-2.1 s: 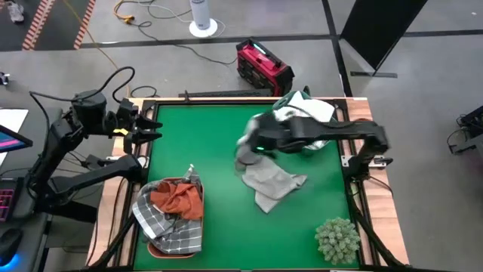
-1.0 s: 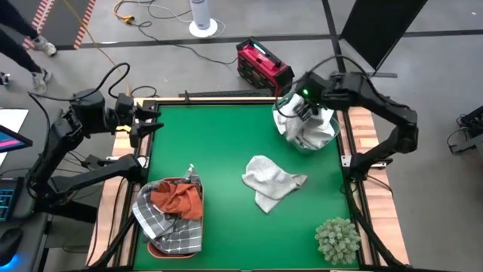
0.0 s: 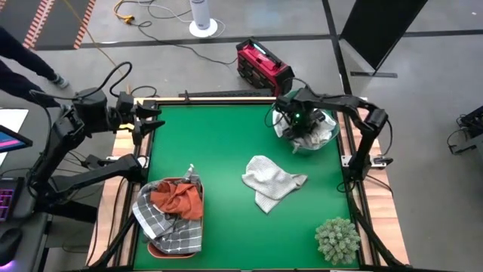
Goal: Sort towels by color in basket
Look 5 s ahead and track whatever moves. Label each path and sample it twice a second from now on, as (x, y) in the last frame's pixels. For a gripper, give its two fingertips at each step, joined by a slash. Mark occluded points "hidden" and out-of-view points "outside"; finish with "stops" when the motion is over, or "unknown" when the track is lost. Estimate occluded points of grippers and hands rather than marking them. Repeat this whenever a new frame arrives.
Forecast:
white waffle towel: (271, 182) (271, 182) (271, 182) (269, 178) (280, 146) (301, 116) (303, 122) stops
robot's left gripper: (163, 113)/(166, 122) (164, 115)/(166, 125) (165, 119)/(165, 129) (165, 128)/(163, 137) (164, 126)/(162, 134) (165, 121)/(164, 130) stops
robot's right gripper: (300, 138)/(307, 134) (299, 122)/(311, 116) (271, 169)/(278, 160) (268, 183)/(272, 176) (273, 130)/(274, 129) (314, 114)/(315, 113) (302, 136)/(303, 135) (300, 139)/(307, 133) (313, 106)/(326, 102) (296, 109)/(306, 104) (284, 122)/(292, 118)

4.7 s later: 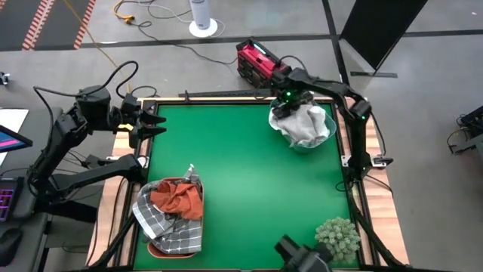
robot's right gripper: (287, 117)/(296, 112) (286, 115)/(295, 112) (310, 94)/(320, 92) (308, 96)/(315, 94) (309, 96)/(315, 94) (306, 99)/(312, 96) (307, 100)/(312, 98) (309, 97)/(314, 95) (307, 103)/(312, 100) (305, 101)/(306, 101) (305, 101)/(305, 101)

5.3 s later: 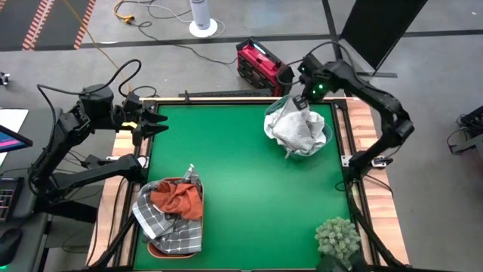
white waffle towel: (296, 127) (296, 130) (300, 131) (304, 131) (309, 131) stops
teal basket: (300, 127) (300, 128) (302, 127) (305, 127) (309, 127) stops
robot's left gripper: (169, 119)/(169, 127) (168, 122)/(169, 131) (168, 123)/(169, 132) (168, 125)/(168, 134) (161, 150)/(158, 159) (187, 145)/(186, 156) (182, 175)/(182, 184) (188, 190)/(189, 198) (184, 190)/(185, 199) (183, 192)/(183, 202) (187, 215)/(185, 225)
robot's right gripper: (307, 100)/(307, 100) (292, 126)/(292, 126) (299, 131)/(304, 129) (303, 117)/(312, 114) (271, 119)/(281, 116) (267, 136)/(277, 133) (281, 119)/(291, 114) (272, 115)/(281, 109) (272, 116)/(282, 110) (273, 114)/(283, 108) (274, 111)/(284, 105)

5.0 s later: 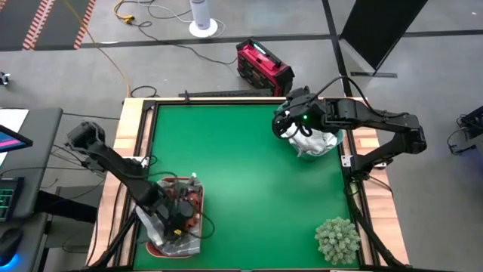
pink basket: (174, 218) (173, 217) (168, 214) (168, 214) (174, 215) (182, 213) (185, 212) (184, 212) (182, 212) stops
grey plaid towel: (171, 218) (169, 217) (165, 215) (165, 215) (171, 215) (179, 214) (183, 214) stops
orange towel: (180, 204) (178, 204) (173, 203) (173, 202) (177, 203) (186, 201) (191, 199) (192, 198) (190, 196) (187, 194) (186, 193)
robot's left gripper: (187, 215)/(185, 225) (181, 212)/(179, 222) (141, 210)/(140, 219) (127, 216)/(125, 227) (149, 213)/(146, 223) (161, 205)/(160, 215) (167, 207)/(165, 218) (182, 208)/(180, 218) (193, 213)/(190, 222) (182, 208)/(178, 218) (157, 197)/(154, 207)
robot's right gripper: (274, 111)/(284, 105) (273, 112)/(283, 105) (272, 113)/(281, 106) (260, 124)/(267, 115) (257, 117)/(264, 109) (249, 156)/(251, 145) (226, 208)/(227, 198) (206, 213)/(208, 207) (204, 206)/(205, 201) (202, 198)/(204, 193) (204, 196)/(206, 192)

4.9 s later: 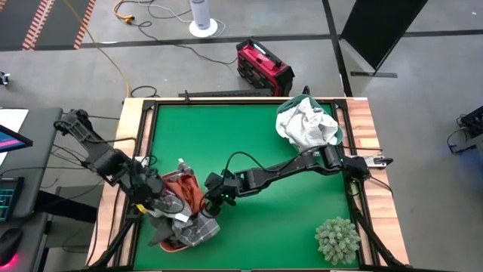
robot's left gripper: (157, 201)/(154, 211) (183, 201)/(181, 211) (183, 199)/(181, 209) (179, 185)/(177, 196) (192, 188)/(191, 198) (180, 181)/(177, 192) (181, 186)/(178, 196) (181, 185)/(179, 195) (179, 181)/(177, 191) (178, 191)/(174, 201) (190, 215)/(185, 226)
robot's right gripper: (204, 197)/(207, 192) (199, 192)/(201, 188) (203, 191)/(206, 187) (203, 183)/(206, 179) (204, 184)/(207, 180) (220, 208)/(222, 203) (203, 221)/(205, 216) (188, 216)/(190, 211) (192, 221)/(193, 216) (187, 210)/(189, 206) (198, 206)/(200, 202)

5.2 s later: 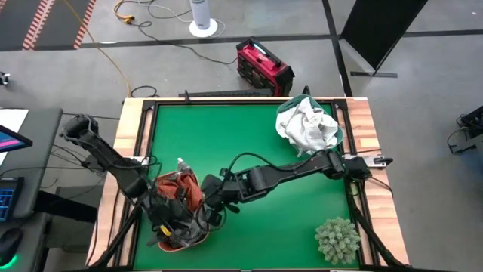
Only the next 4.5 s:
grey plaid towel: (176, 212) (175, 212) (172, 212) (172, 212) (172, 212) (171, 213) (172, 215) (172, 217) (173, 220) (173, 222)
orange towel: (180, 191) (179, 190) (180, 190) (180, 190) (180, 191) (180, 196) (180, 199) stops
robot's left gripper: (192, 218)/(188, 228) (189, 220)/(184, 230) (177, 173)/(177, 183) (175, 158)/(177, 168) (186, 166)/(188, 175) (185, 184)/(185, 184) (180, 201)/(180, 202) (180, 200)/(175, 212) (176, 194)/(170, 207) (183, 195)/(180, 208)
robot's right gripper: (203, 203)/(205, 198) (212, 205)/(214, 200) (201, 199)/(203, 194) (199, 196)/(201, 192) (197, 195)/(199, 191) (197, 197)/(199, 193) (187, 201)/(189, 196) (184, 202)/(186, 198) (180, 197)/(181, 193) (198, 196)/(199, 191)

